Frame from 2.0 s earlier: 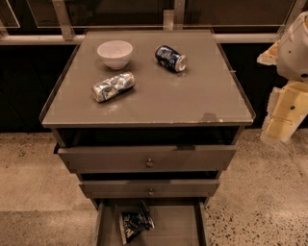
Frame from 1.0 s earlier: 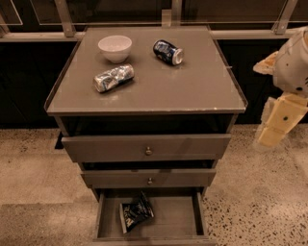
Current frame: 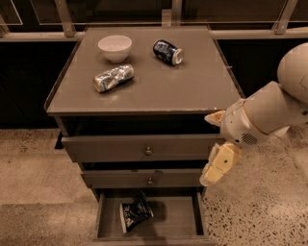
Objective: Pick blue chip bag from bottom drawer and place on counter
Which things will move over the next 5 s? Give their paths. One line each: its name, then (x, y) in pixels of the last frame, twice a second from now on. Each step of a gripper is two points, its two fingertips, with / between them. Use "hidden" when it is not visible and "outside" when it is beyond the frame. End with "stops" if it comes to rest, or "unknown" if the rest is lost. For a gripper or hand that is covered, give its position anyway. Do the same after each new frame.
white gripper with yellow fingers: (204, 183)/(205, 118) (195, 204)/(202, 137) (180, 236)/(195, 169) (177, 239)/(194, 174) (167, 244)/(186, 186) (157, 244)/(175, 192) (147, 244)/(165, 198) (142, 243)/(168, 199) (141, 231)/(171, 193) (141, 233)/(172, 197) (140, 231)/(173, 199)

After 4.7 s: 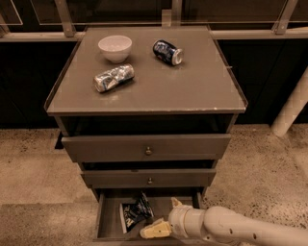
blue chip bag: (135, 213) (135, 213) (135, 213) (135, 213) (135, 213) (135, 213) (135, 213) (135, 213) (135, 213) (134, 213) (128, 212)
white gripper with yellow fingers: (141, 234)/(172, 198) (139, 230)/(173, 199) (137, 230)/(172, 202) (135, 231)/(170, 205) (131, 229)/(164, 204) (126, 225)/(156, 202) (123, 224)/(154, 202) (121, 223)/(152, 202) (121, 223)/(152, 202) (122, 221)/(151, 203) (128, 216)/(143, 206)

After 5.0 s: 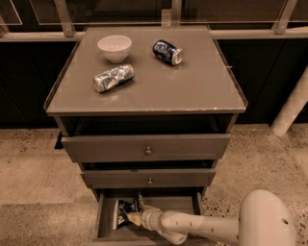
blue chip bag: (128, 212) (126, 212) (125, 212) (126, 213) (133, 209) (139, 206) (138, 208) (140, 210) (144, 216) (148, 220) (149, 219)
white gripper with yellow fingers: (128, 216)/(143, 206) (132, 213)/(138, 209) (133, 212)/(136, 209) (133, 213)/(136, 210) (142, 207)/(144, 203) (149, 202)/(151, 198) (148, 203)/(149, 199) (148, 206)/(150, 202) (153, 214)/(155, 210) (157, 219)/(159, 215) (158, 216)/(160, 212)

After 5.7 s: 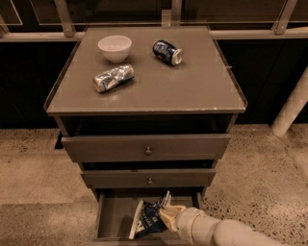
blue chip bag: (151, 217) (159, 196) (162, 188) (165, 180) (167, 163) (170, 146) (177, 130) (184, 114) (192, 98) (202, 85) (210, 79)
white gripper with yellow fingers: (160, 212)/(162, 208) (169, 192)/(172, 188) (173, 183)/(176, 179) (176, 174)/(179, 169) (181, 153)/(184, 147) (186, 132)/(190, 125) (196, 114)/(199, 106) (208, 97)/(211, 89) (220, 81)/(223, 72) (229, 67)/(233, 59) (234, 61)/(237, 55)

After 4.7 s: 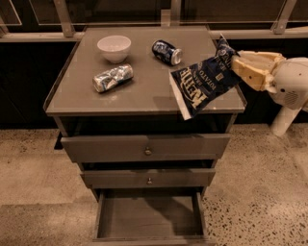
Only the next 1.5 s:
blue chip bag: (205, 80) (213, 78) (222, 76) (219, 80)
white gripper with yellow fingers: (232, 62)/(236, 55) (235, 61)/(238, 55) (240, 60)/(243, 55) (238, 60)/(240, 55)

